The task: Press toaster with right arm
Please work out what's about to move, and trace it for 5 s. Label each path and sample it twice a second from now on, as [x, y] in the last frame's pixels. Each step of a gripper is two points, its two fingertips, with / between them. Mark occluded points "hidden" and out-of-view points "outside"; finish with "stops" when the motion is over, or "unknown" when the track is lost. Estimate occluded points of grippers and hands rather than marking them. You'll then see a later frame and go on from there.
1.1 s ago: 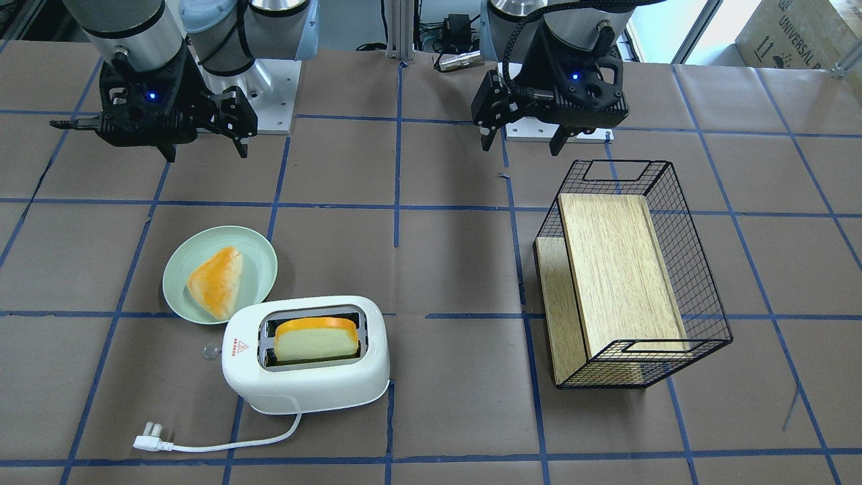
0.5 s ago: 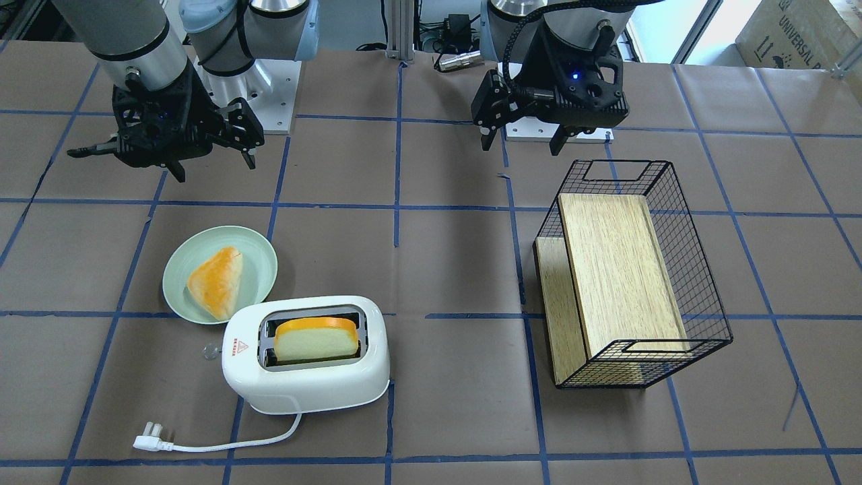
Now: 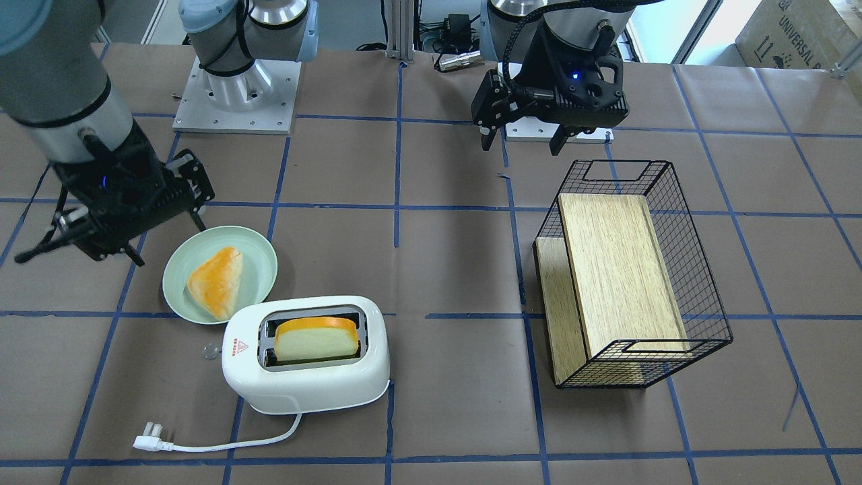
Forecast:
left gripper: [141, 264]/[205, 230] [158, 318]/[191, 299] [176, 343]/[194, 332] [194, 351]/[206, 344] [205, 357]/[213, 352] [207, 362]/[214, 357] [210, 370]/[217, 365] [212, 373]/[219, 368] [214, 377]/[220, 371] [209, 371]/[217, 361] [202, 362]/[212, 348]

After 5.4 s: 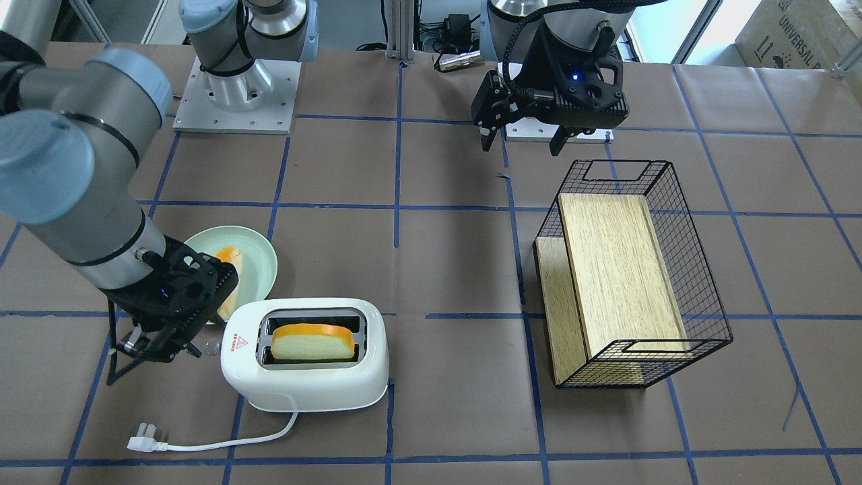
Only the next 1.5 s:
left gripper: [197, 356]/[209, 338] [186, 296]/[222, 280] [175, 237]/[236, 222] [167, 193]/[246, 179]

